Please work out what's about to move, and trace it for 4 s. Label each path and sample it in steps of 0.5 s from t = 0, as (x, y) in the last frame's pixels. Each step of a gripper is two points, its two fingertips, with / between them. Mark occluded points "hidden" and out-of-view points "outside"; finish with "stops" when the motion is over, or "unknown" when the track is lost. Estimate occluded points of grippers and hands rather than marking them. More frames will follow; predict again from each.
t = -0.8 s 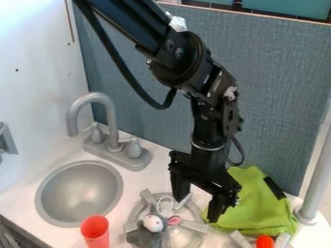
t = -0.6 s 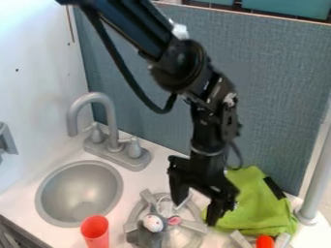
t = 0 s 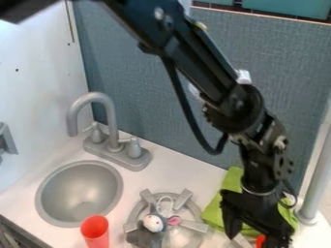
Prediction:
black robot gripper: (231, 238)/(268, 246) (234, 246)/(273, 246) outside outside outside outside outside outside (160, 239)/(196, 246)

